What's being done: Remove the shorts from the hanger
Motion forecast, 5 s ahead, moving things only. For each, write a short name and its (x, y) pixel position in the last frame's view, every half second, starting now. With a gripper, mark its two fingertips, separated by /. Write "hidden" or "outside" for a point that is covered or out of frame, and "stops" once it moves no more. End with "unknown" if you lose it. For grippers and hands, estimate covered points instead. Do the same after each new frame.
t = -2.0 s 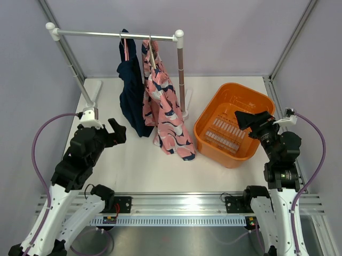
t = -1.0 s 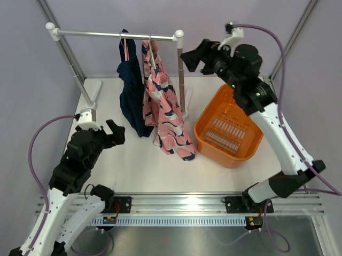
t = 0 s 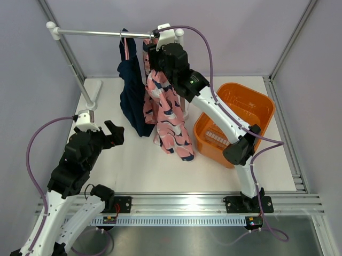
pink patterned shorts: (166, 108) (167, 105) (164, 96) (164, 94) (169, 103) (173, 118) (180, 134) (182, 136) (182, 137) (183, 139) (186, 140)
cream hanger: (154, 63) (155, 61) (156, 60) (159, 59) (165, 68) (173, 90) (181, 106) (184, 108) (185, 110) (186, 111) (190, 112)
robot's left gripper: (103, 131)/(123, 127) (103, 131)/(123, 127) (103, 131)/(123, 127) (103, 131)/(123, 127) (104, 130)/(123, 127) (114, 121)/(133, 121) (153, 109)/(172, 113) (152, 104)/(172, 103) (158, 103)/(177, 102) (162, 103)/(178, 102) (162, 101)/(175, 100)
robot's right gripper: (150, 55)/(160, 52) (149, 59)/(161, 55) (156, 60)/(156, 60) (161, 56)/(161, 56) (166, 67)/(166, 67) (174, 91)/(174, 91) (181, 105)/(181, 105) (184, 106)/(184, 106) (184, 108)/(184, 108) (185, 109)/(185, 109) (188, 110)/(188, 110)

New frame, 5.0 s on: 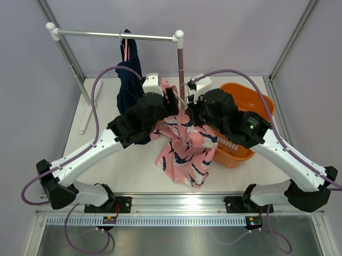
pink patterned shorts: (185, 140) (188, 142) (193, 145) (196, 148) (200, 153) (209, 167) (209, 160) (204, 129) (206, 104) (206, 82) (196, 95)
cream hanger: (190, 112) (193, 115) (200, 117) (205, 115) (202, 97) (205, 74) (224, 72) (250, 88) (276, 100) (302, 104) (263, 113)
robot's left gripper: (161, 101)/(176, 100) (166, 93)/(166, 93) (170, 90)/(170, 90) (176, 92)/(177, 92) (183, 101)/(184, 101) (214, 146)/(214, 146) (210, 134)/(210, 134) (219, 43)/(219, 43) (250, 27)/(250, 27) outside outside
robot's right gripper: (188, 110)/(188, 110) (192, 114)/(192, 114) (201, 117)/(201, 117) (206, 113)/(206, 113) (207, 104)/(207, 104) (204, 73)/(204, 73) (222, 64)/(222, 64) (259, 89)/(259, 89) (276, 104)/(276, 104) (305, 104)/(305, 104) (242, 116)/(242, 116)

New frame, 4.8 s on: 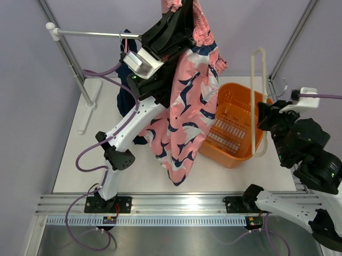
pink patterned shorts: (188, 99) (207, 88) (201, 80) (197, 79) (205, 84) (220, 85) (229, 91) (229, 102) (226, 111) (228, 114) (229, 120)
cream hanger: (260, 103) (269, 129) (275, 134) (249, 145) (213, 149) (206, 128) (220, 128) (227, 137) (231, 147) (234, 148) (233, 145)
robot's left gripper: outside outside outside outside outside (224, 20)/(224, 20) (226, 42)/(226, 42) (240, 53)/(240, 53) (246, 68)/(254, 79) (239, 72)/(253, 89) (235, 50)/(250, 69)
robot's right gripper: (261, 102)/(261, 102) (270, 132)/(270, 132) (274, 132)/(274, 132) (261, 146)/(261, 146) (209, 149)/(209, 149) (204, 123)/(204, 123) (232, 112)/(232, 112) (223, 129)/(223, 129) (229, 140)/(229, 140) (234, 139)/(234, 139) (234, 138)/(234, 138)

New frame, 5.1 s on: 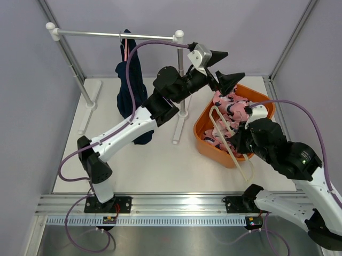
cream hanger: (232, 145) (211, 126) (180, 96) (165, 75) (162, 64) (164, 56) (164, 58) (162, 56) (164, 58) (167, 65) (165, 60)
robot's left gripper: (227, 53)/(243, 72) (142, 42)/(168, 46) (96, 84)/(122, 84) (98, 110)/(122, 112) (101, 121)/(125, 124) (104, 124)/(127, 128) (106, 126)/(128, 129) (106, 126)/(129, 129) (107, 126)/(129, 130) (106, 125)/(128, 129) (103, 104)/(128, 105)
robot's right gripper: (232, 139)/(232, 139) (209, 121)/(209, 121) (176, 89)/(176, 89) (165, 71)/(165, 71) (161, 59)/(161, 59) (164, 54)/(164, 54) (164, 56)/(164, 56) (161, 56)/(161, 56) (161, 62)/(166, 61) (165, 61)/(177, 59) (171, 72)/(185, 70)

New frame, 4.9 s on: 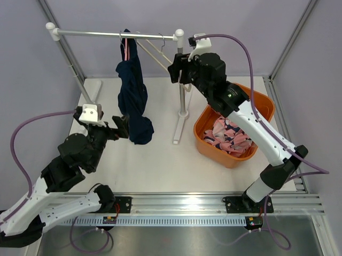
robot's left gripper: (104, 112)/(128, 114) (96, 57)/(122, 50) (107, 44)/(125, 41) (116, 48)/(131, 46) (119, 50)/(132, 48) (124, 51)/(132, 50) (127, 49)/(129, 49) (126, 49)/(131, 49) (129, 50)/(129, 50) (127, 48)/(128, 48) (124, 52)/(124, 52)
robot's right gripper: (169, 68)/(184, 65) (188, 85)/(202, 82) (198, 93)/(213, 91) (200, 95)/(214, 93) (203, 97)/(218, 94) (203, 99)/(218, 96) (204, 101)/(219, 98) stops

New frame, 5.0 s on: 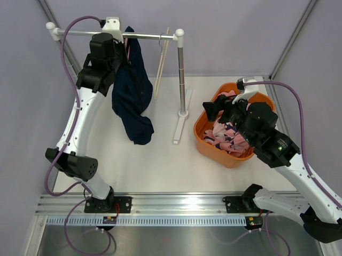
navy shorts: (132, 92) (129, 109) (131, 148) (137, 159) (139, 160) (139, 159) (140, 159) (142, 158) (143, 157) (143, 157) (137, 163)
pink hanger: (125, 58) (122, 77) (130, 129) (142, 141) (146, 144) (146, 144) (146, 144) (146, 143) (146, 143) (149, 133) (152, 120)
robot's left gripper: (124, 52)/(124, 52) (123, 73)/(123, 73) (131, 122)/(131, 123) (147, 139)/(147, 139) (154, 141)/(154, 141) (154, 141)/(154, 141) (152, 142)/(152, 142) (150, 143)/(150, 143) (148, 143)/(148, 143) (145, 140)/(146, 140) (146, 128)/(146, 128)
robot's right gripper: (204, 103)/(220, 100) (204, 104)/(220, 101) (196, 112)/(211, 108) (173, 128)/(185, 122) (164, 133)/(176, 127) (167, 135)/(174, 130) (169, 131)/(169, 130) (176, 120)/(176, 120) (176, 119)/(176, 119) (180, 121)/(180, 121) (154, 154)/(154, 154)

